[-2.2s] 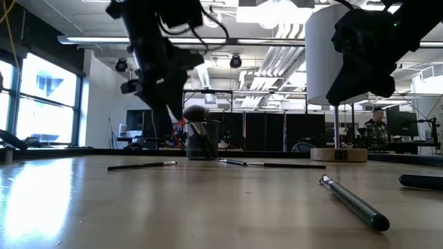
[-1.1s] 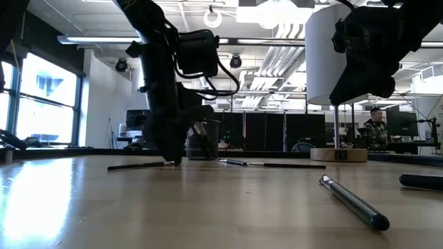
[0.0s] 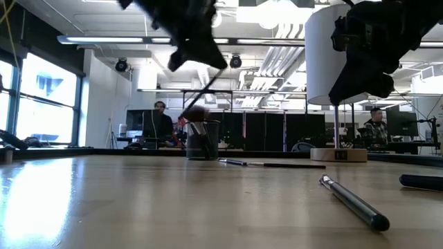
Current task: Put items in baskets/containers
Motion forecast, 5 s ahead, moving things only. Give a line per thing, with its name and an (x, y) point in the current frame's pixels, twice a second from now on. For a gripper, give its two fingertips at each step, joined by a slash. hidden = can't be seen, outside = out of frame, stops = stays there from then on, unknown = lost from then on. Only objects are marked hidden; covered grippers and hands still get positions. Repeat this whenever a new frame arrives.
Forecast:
thin black makeup brush: (201, 93) (199, 93) (200, 104) (201, 123) (203, 138) stops
robot's left gripper: (226, 67)/(226, 67) (194, 45)/(194, 45) (200, 86)/(200, 86) (205, 97)/(207, 94) (207, 65)/(211, 61) (205, 56)/(205, 55) (151, 84)/(151, 84) (124, 80)/(124, 80) (120, 72)/(120, 72) stops
robot's right gripper: (331, 98)/(332, 101) (309, 84)/(310, 86) (298, 81)/(300, 83) (297, 84)/(298, 85) (294, 86)/(295, 87) (298, 89)/(299, 90) (291, 75)/(291, 75) (256, 99)/(256, 100) (262, 155)/(261, 155) (248, 167)/(248, 167) (243, 167)/(243, 166)

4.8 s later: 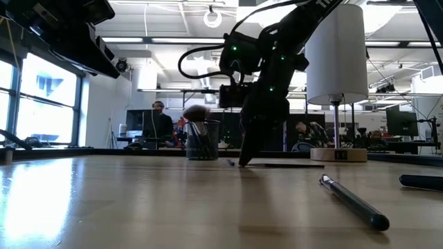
thin black makeup brush: (283, 165) (286, 165) (282, 127) (248, 131) (214, 136) (200, 138) stops
robot's left gripper: (117, 74)/(117, 74) (118, 74)/(118, 74) (120, 72)/(120, 72) (129, 66)/(129, 66) (125, 72)/(125, 72) (130, 73)/(128, 71) (133, 76)/(129, 74) (74, 96)/(55, 94) outside outside outside
robot's right gripper: (242, 165)/(241, 165) (255, 176)/(255, 176) (248, 110)/(248, 110) (195, 44)/(195, 44) (196, 89)/(196, 90) (194, 87)/(197, 90) (251, 90)/(252, 91) (304, 97)/(304, 96) (333, 131)/(333, 131) (345, 112)/(345, 113) (344, 99)/(344, 99)

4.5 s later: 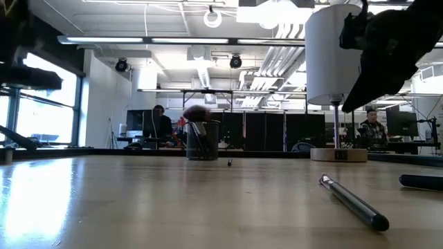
medium tapered makeup brush: hidden hidden (230, 93) (221, 102) (209, 115) (207, 135) stops
robot's left gripper: outside outside (238, 90)/(238, 90) (238, 53)/(238, 53) (215, 81)/(215, 81) (209, 100)/(211, 98) (213, 71)/(218, 65) (217, 64)/(218, 64) (179, 95)/(179, 95) (139, 94)/(139, 94) (118, 99)/(118, 99)
robot's right gripper: (345, 112)/(345, 113) (344, 99)/(344, 99) (344, 97)/(344, 98) (337, 95)/(337, 95) (321, 103)/(321, 103) (311, 101)/(311, 101) (305, 99)/(305, 99) (306, 100)/(306, 100) (297, 87)/(298, 87) (284, 79)/(284, 79) (330, 117)/(333, 117)

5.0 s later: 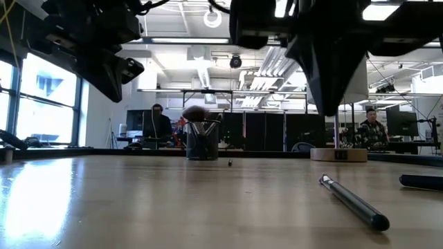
long black and silver makeup brush: (353, 202) (366, 203) (379, 203) (321, 169) (246, 125) (203, 101) (207, 107) (212, 113) (205, 120) (199, 127) (196, 129)
robot's left gripper: (118, 99)/(118, 99) (112, 99)/(112, 99) (111, 100)/(111, 100) (116, 103)/(116, 103) (133, 103)/(133, 103) (142, 107)/(142, 107) (148, 104)/(148, 104) (151, 103)/(151, 103) (142, 108)/(142, 108) (139, 109)/(139, 109) (132, 105)/(132, 105)
robot's right gripper: (330, 117)/(333, 117) (327, 159)/(344, 159) (323, 199)/(331, 198) (266, 135)/(267, 135) (198, 88)/(198, 88) (189, 67)/(189, 67) (205, 92)/(205, 93) (211, 79)/(214, 81) (208, 88)/(211, 90) (206, 89)/(210, 91) (192, 81)/(195, 81)

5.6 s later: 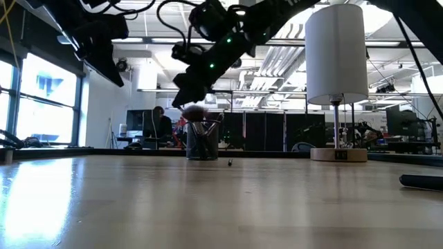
short dark makeup brush: (230, 163) (230, 163) (230, 163) (230, 163) (230, 163) (230, 163) (230, 163) (230, 163) (253, 162) (282, 134) (222, 67)
robot's right gripper: (174, 103)/(177, 100) (176, 103)/(177, 102) (182, 81)/(182, 81) (197, 92)/(197, 92) (196, 94)/(199, 95) (231, 84)/(237, 85) (229, 126)/(237, 127) (226, 153)/(238, 153) (241, 163)/(242, 163) (259, 134)/(259, 134) (228, 42)/(228, 42)

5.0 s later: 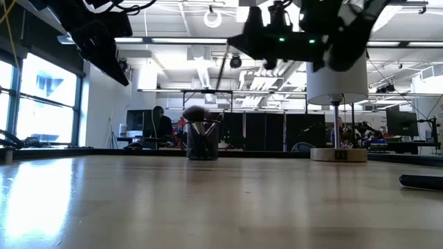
short dark makeup brush: (222, 67) (208, 114) (204, 139) stops
robot's right gripper: (228, 42)/(228, 42) (202, 84)/(202, 84) (199, 95)/(204, 96) (240, 82)/(244, 85) (304, 85)/(304, 85) outside outside outside outside outside outside

